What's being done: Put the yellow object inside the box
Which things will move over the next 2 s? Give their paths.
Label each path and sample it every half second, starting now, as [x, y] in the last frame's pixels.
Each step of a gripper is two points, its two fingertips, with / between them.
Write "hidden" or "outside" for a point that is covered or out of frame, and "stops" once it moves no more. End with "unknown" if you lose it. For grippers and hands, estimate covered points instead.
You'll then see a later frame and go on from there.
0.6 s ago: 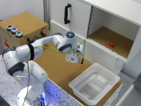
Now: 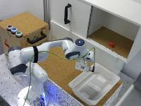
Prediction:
yellow block: [86, 63] hidden hidden [95, 80] [96, 81]
gripper: [87, 62]/[83, 62] [95, 72]/[92, 71] [98, 78]/[95, 78] [98, 79]/[95, 78] [100, 80]/[96, 80]

